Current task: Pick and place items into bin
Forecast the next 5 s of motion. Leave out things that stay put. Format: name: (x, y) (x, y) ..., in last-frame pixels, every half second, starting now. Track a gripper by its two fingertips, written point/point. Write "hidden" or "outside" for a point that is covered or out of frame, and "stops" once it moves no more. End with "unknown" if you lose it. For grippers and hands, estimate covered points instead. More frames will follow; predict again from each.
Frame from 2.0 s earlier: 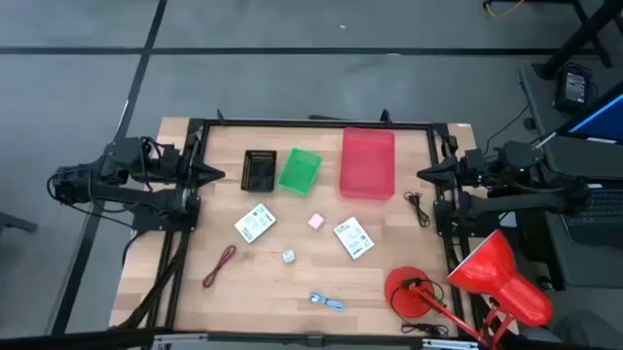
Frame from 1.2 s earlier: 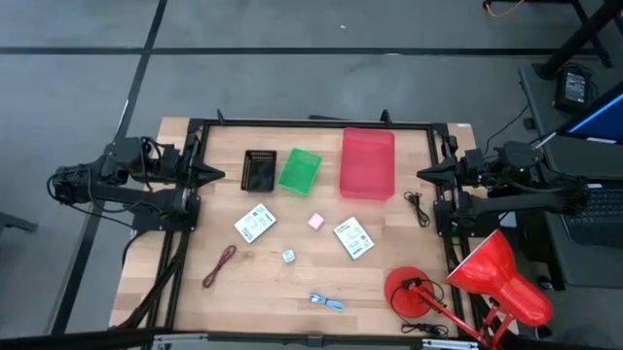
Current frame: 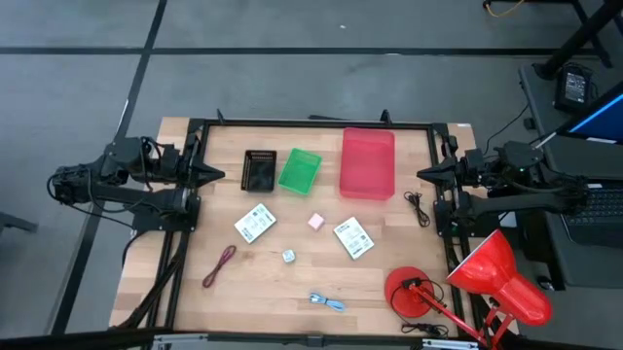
robot's left gripper: (226, 174)/(226, 174) (226, 174)/(226, 174) (226, 174)/(226, 174) (226, 174)/(226, 174) (226, 174)/(226, 174) (226, 174)/(226, 174) (226, 174)/(226, 174) (247, 187)/(247, 187) (244, 189)/(244, 189) (249, 192)/(249, 192) (249, 192)/(249, 192)
robot's right gripper: (417, 175)/(417, 175) (417, 175)/(417, 175) (425, 176)/(425, 176) (414, 178)/(414, 178) (396, 184)/(396, 184) (391, 189)/(391, 189) (391, 189)/(391, 189) (396, 182)/(396, 182) stops

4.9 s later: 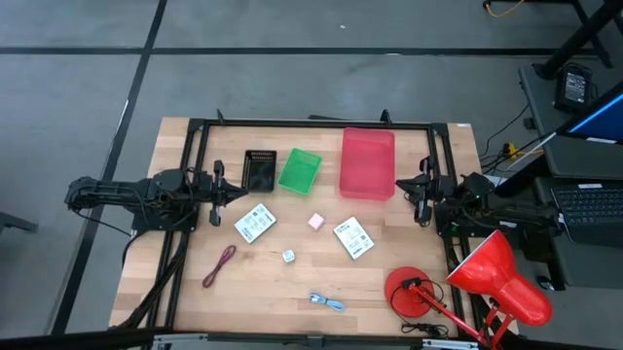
robot's right gripper: (397, 182)/(397, 182) (394, 184)/(394, 184) (387, 185)/(387, 185) (383, 182)/(383, 182) (377, 180)/(377, 180) (363, 189)/(363, 189) (336, 206)/(336, 206) (344, 212)/(344, 212) (393, 202)/(393, 202) (411, 198)/(411, 198) (414, 200)/(418, 197)

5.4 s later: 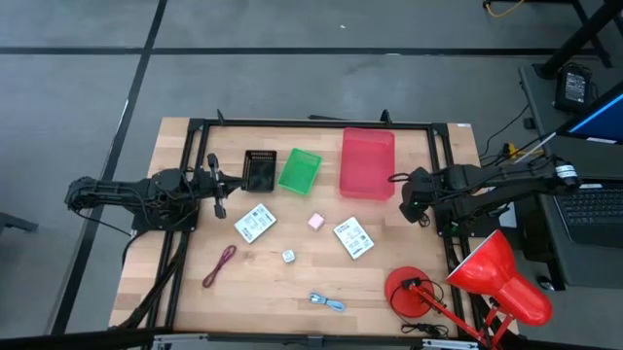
black coiled cable: (417, 208) (417, 208) (417, 208) (417, 208) (417, 208) (417, 208) (416, 212) (414, 213) (408, 207) (391, 193) (375, 187)
robot's right gripper: (416, 202)/(424, 196) (414, 204)/(424, 199) (414, 207)/(425, 204) (414, 211)/(425, 207) (412, 212)/(423, 208) (411, 213)/(421, 209) (410, 215)/(414, 213) (414, 217)/(415, 217) (409, 209)/(410, 208) (385, 196)/(385, 196) (364, 191)/(365, 190)

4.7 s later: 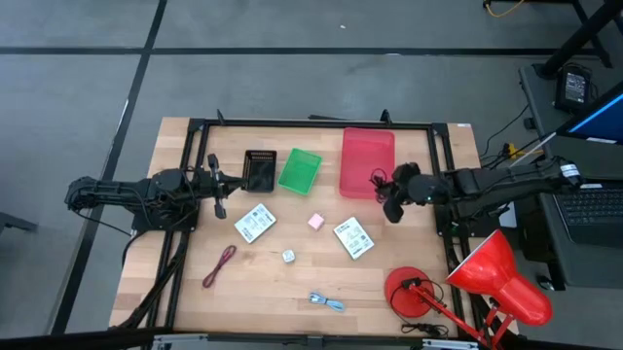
black coiled cable: (381, 188) (372, 187) (372, 178) (375, 165) (373, 163) (369, 166) (366, 169) stops
robot's left gripper: (248, 180)/(248, 181) (248, 180)/(248, 181) (248, 181)/(248, 181) (248, 181)/(248, 181) (248, 180)/(248, 180) (247, 178)/(247, 178) (247, 178)/(247, 178) (247, 178)/(247, 178) (248, 180)/(248, 181) (249, 200)/(249, 200) (248, 202)/(248, 202)
robot's right gripper: (377, 189)/(377, 189) (364, 189)/(364, 188) (367, 178)/(367, 177) (369, 163)/(370, 163) (369, 162)/(370, 161) (367, 165)/(368, 164) (367, 166)/(370, 164) (361, 163)/(366, 160) (333, 164)/(336, 158) (326, 187)/(326, 180) (327, 189)/(327, 182)

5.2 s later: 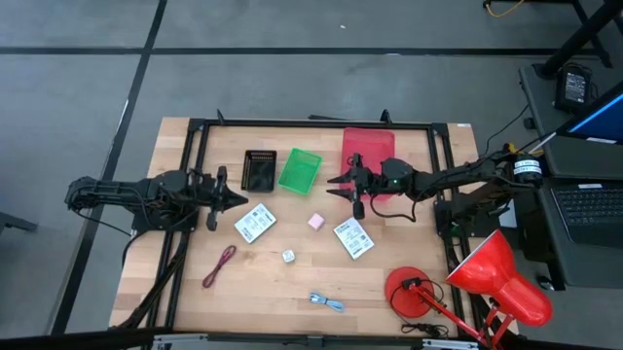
robot's left gripper: (248, 201)/(248, 201) (252, 206)/(252, 206) (259, 212)/(259, 212) (269, 217)/(269, 217) (274, 234)/(274, 234) (283, 253)/(283, 253) (287, 253)/(287, 253) (286, 245)/(287, 254) (282, 244)/(285, 258) stops

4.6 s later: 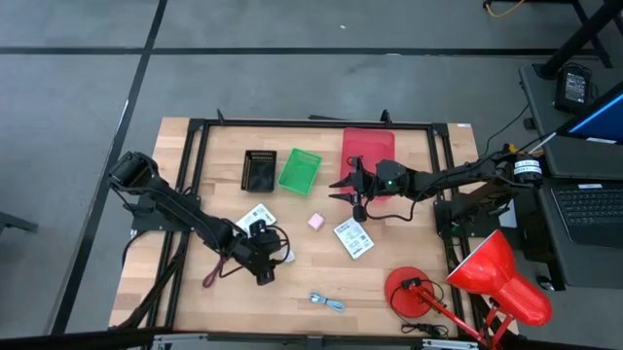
white charger cube: (288, 256) (288, 256) (288, 256) (290, 254) (293, 251) (294, 251) (281, 231) (280, 224) (280, 209) (281, 188) (283, 170)
robot's left gripper: (280, 248)/(282, 261) (282, 249)/(284, 262) (291, 253)/(292, 266) (294, 247)/(297, 259) (295, 247)/(296, 256) (294, 247)/(294, 256) (282, 227)/(282, 236) (279, 221)/(279, 230) (282, 206)/(283, 216) (283, 183)/(286, 192) (282, 168)/(286, 176)

